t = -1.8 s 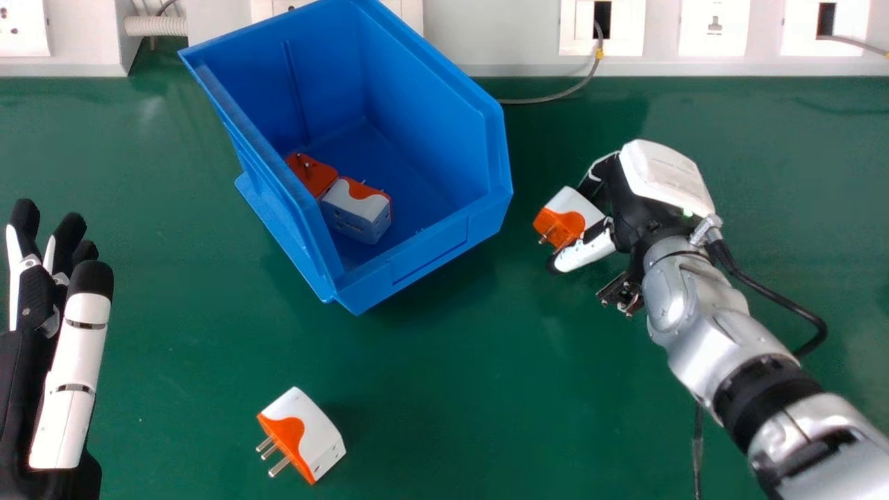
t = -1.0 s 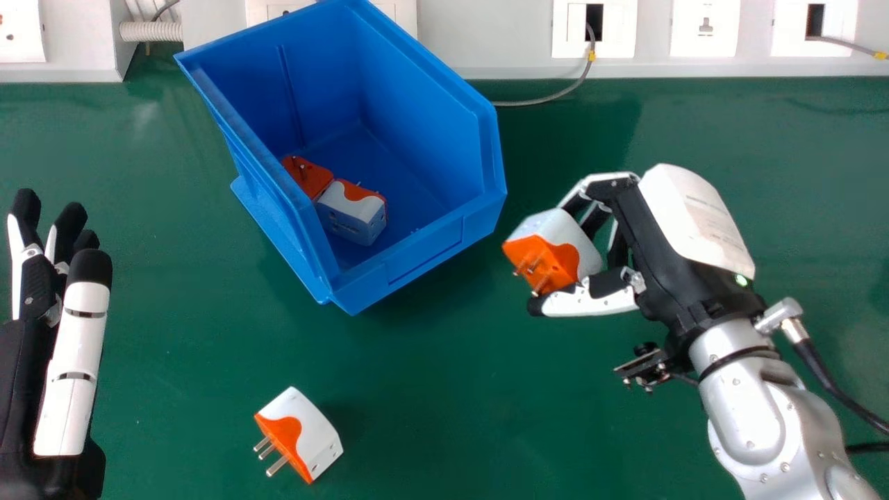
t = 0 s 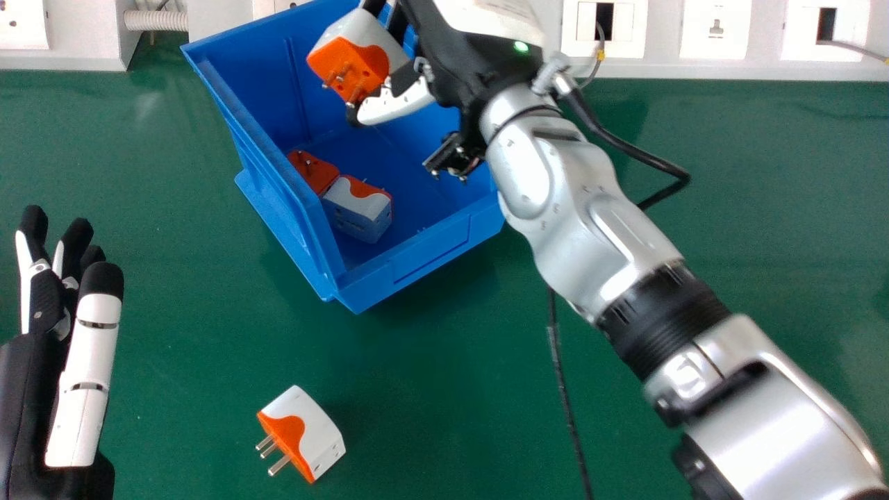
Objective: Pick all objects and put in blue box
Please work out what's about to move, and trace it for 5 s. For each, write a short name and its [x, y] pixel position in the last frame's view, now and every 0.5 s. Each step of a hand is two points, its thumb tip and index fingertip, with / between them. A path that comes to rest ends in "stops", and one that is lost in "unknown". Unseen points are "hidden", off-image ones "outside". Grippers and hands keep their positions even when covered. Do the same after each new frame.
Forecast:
white and orange plug adapter: [357, 57] [358, 94] [352, 133] [341, 186] [327, 211] [320, 211] stops
left robot hand: [103, 269]/[35, 212] [100, 282]/[30, 226] [96, 287]/[25, 231] [96, 285]/[25, 227] [105, 278]/[34, 219] [109, 275]/[37, 215] [108, 274]/[34, 215] [107, 274]/[30, 215] [103, 275]/[27, 217] [97, 277]/[23, 219] [94, 276]/[18, 216]
right robot hand: [354, 115]/[368, 11] [364, 145]/[367, 55] [359, 171]/[363, 93] [349, 185]/[359, 92] [326, 155]/[373, 33] [335, 207]/[372, 69] [372, 329]/[355, 183] [409, 451]/[339, 297] [391, 499]/[285, 361] [337, 499]/[206, 391] [326, 499]/[211, 398]

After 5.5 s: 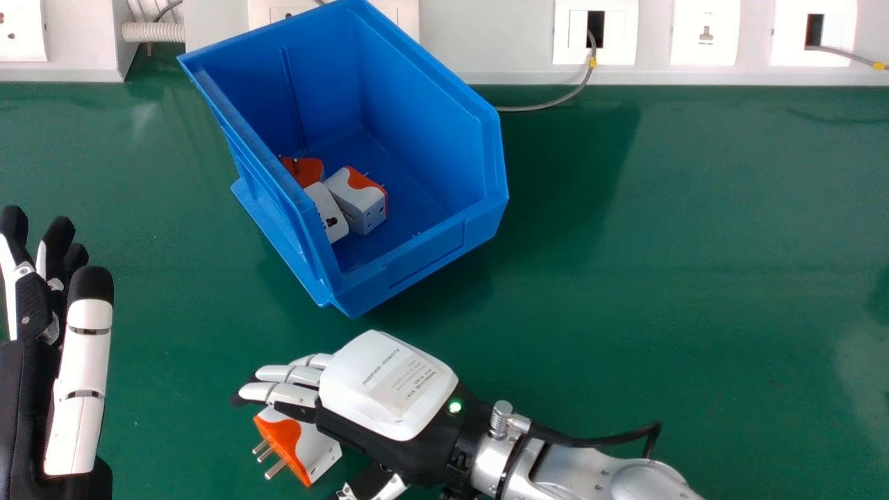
white and orange plug adapter: [299, 435] [299, 435] [299, 435] [299, 435] [299, 435] [307, 425] [322, 408] [363, 363] [403, 318] [443, 272] [379, 179]
left robot hand: [92, 274]/[13, 212] [93, 276]/[14, 217] [89, 278]/[10, 218] [85, 276]/[6, 217] [76, 279]/[0, 221] [65, 275]/[0, 222] [69, 271]/[0, 217] [74, 265]/[1, 208] [79, 259]/[3, 200] [83, 253]/[4, 192] [87, 260]/[8, 200]
right robot hand: [325, 499]/[238, 400] [320, 499]/[238, 397] [311, 499]/[240, 399] [313, 499]/[246, 403] [307, 499]/[249, 410] [314, 487]/[263, 403] [326, 469]/[281, 383] [362, 424]/[323, 335] [397, 379]/[366, 287] [432, 333]/[408, 239] [371, 242]/[343, 147]

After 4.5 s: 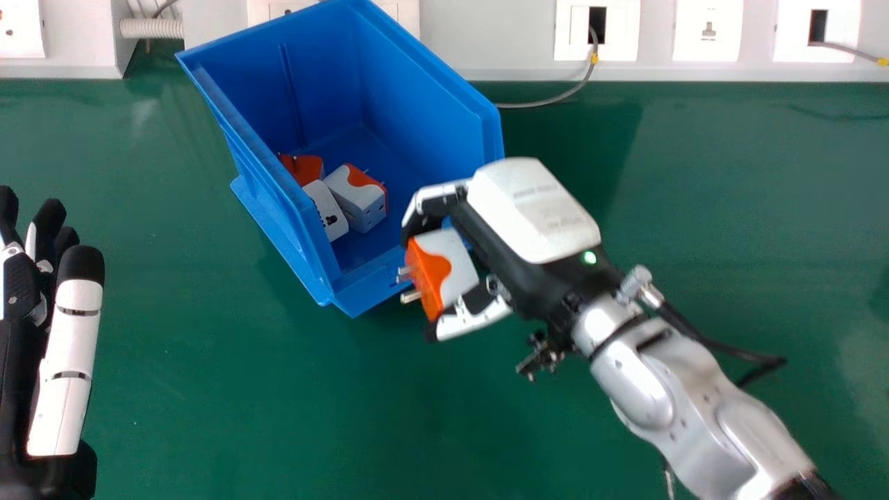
white and orange plug adapter: [443, 272] [379, 179] [379, 161] [397, 169] [396, 175] [379, 156] [378, 160] [388, 180] [398, 199] stops
left robot hand: [83, 253]/[4, 192] [87, 260]/[8, 200] [83, 278]/[8, 221] [76, 283]/[0, 225] [71, 289]/[0, 231] [79, 288]/[2, 228] [86, 284]/[8, 223] [93, 278]/[15, 216] [100, 272]/[23, 210] [109, 267]/[35, 207] [126, 259]/[49, 198]
right robot hand: [432, 333]/[408, 239] [371, 242]/[343, 147] [372, 221]/[347, 128] [396, 229]/[367, 136] [383, 229]/[365, 142] [367, 207]/[353, 121] [362, 196]/[359, 93] [365, 191]/[376, 60] [369, 187]/[394, 27] [479, 237]/[542, 90] [613, 254]/[670, 145]

